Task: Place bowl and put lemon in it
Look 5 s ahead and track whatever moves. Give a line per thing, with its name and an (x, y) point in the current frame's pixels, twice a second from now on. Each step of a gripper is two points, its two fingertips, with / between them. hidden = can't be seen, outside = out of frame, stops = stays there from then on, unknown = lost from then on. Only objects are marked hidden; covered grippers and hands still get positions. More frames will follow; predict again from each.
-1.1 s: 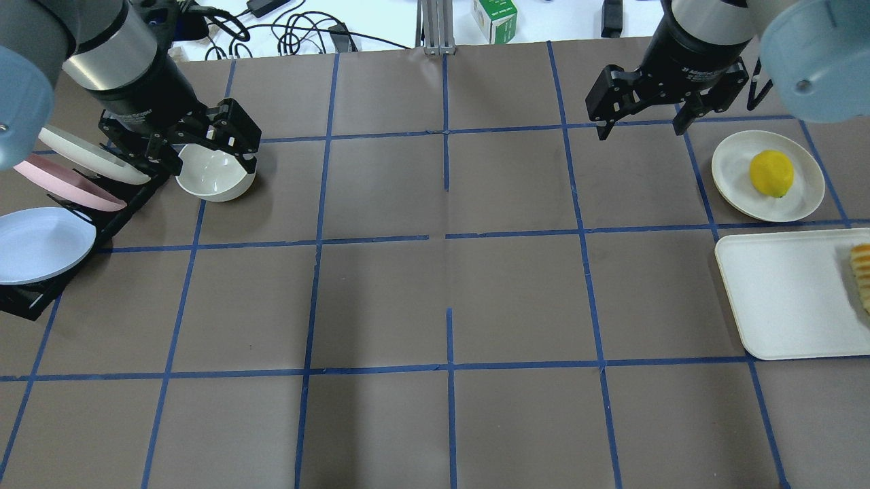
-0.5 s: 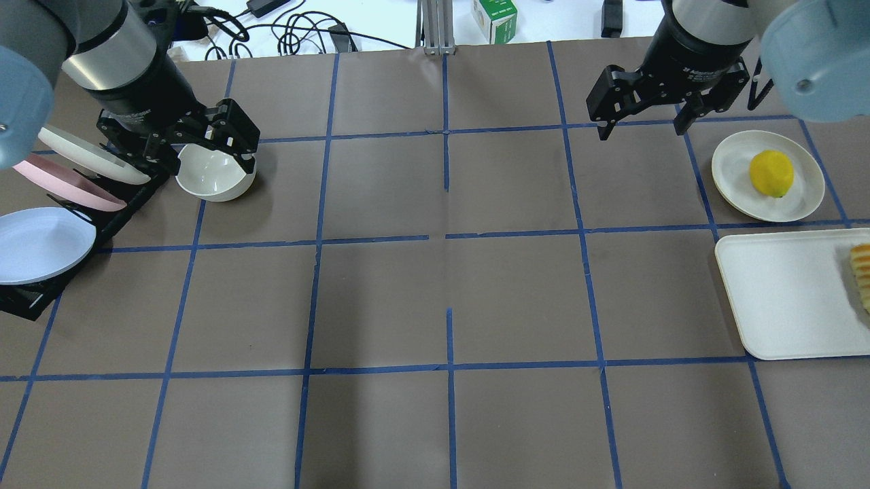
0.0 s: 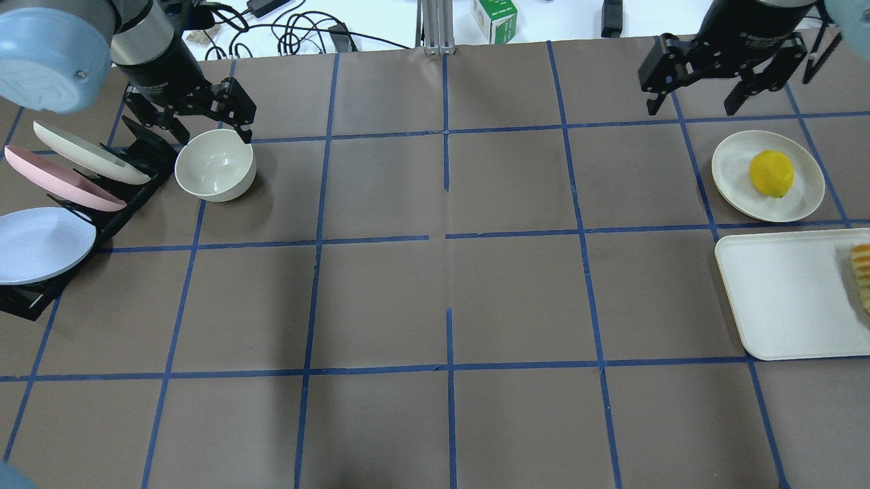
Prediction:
white bowl: (215, 166) (215, 166) (215, 166) (215, 166) (218, 166) (235, 162) (302, 164) (403, 176) (432, 202) (440, 205) (440, 205)
yellow lemon: (771, 173) (771, 173) (771, 173) (771, 174) (774, 171) (786, 145) (740, 125) (659, 117) (600, 123) (541, 133) (467, 161)
robot's left gripper: (190, 140)/(246, 139) (165, 128)/(212, 128) (168, 153)/(210, 154) (166, 173)/(206, 172) (190, 176)/(207, 174) (199, 168)/(199, 168) (275, 163)/(275, 163) (376, 186)/(376, 186) (402, 218)/(402, 218) (376, 200)/(401, 196) (269, 164)/(323, 163)
robot's right gripper: (654, 111)/(725, 111) (765, 120)/(828, 117) (770, 152)/(820, 144) (750, 173)/(793, 166) (755, 176)/(784, 172) (770, 144)/(803, 138) (727, 122)/(766, 116) (623, 121)/(664, 118) (566, 128)/(606, 128) (519, 135)/(557, 136) (452, 161)/(487, 160)

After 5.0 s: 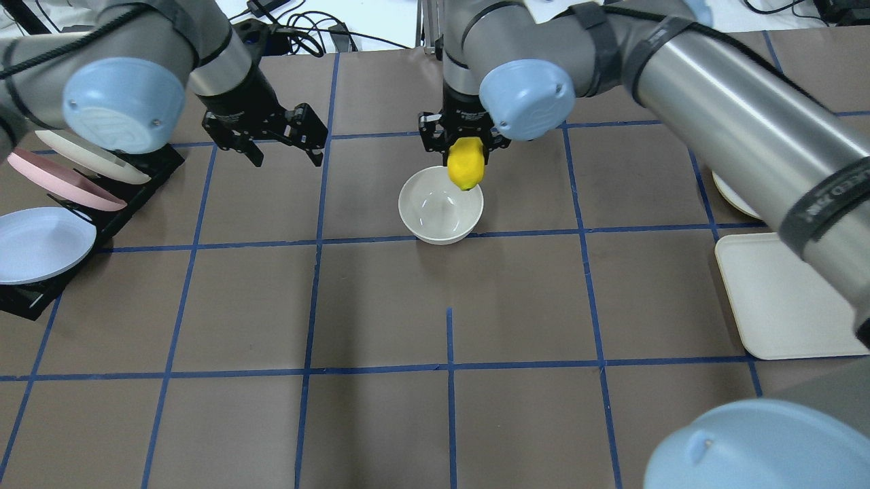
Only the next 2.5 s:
yellow lemon: (465, 162) (436, 190) (438, 204) stops
robot's left gripper: (266, 164)/(320, 163) (213, 158)/(275, 160) (221, 152)/(285, 152) (212, 140)/(279, 141) (201, 130)/(269, 128) (198, 130)/(266, 126)
robot's right gripper: (450, 163)/(485, 161) (420, 192)/(452, 187) (423, 210)/(454, 205) (423, 207)/(468, 200) (474, 154)/(531, 150) (547, 118)/(617, 119)

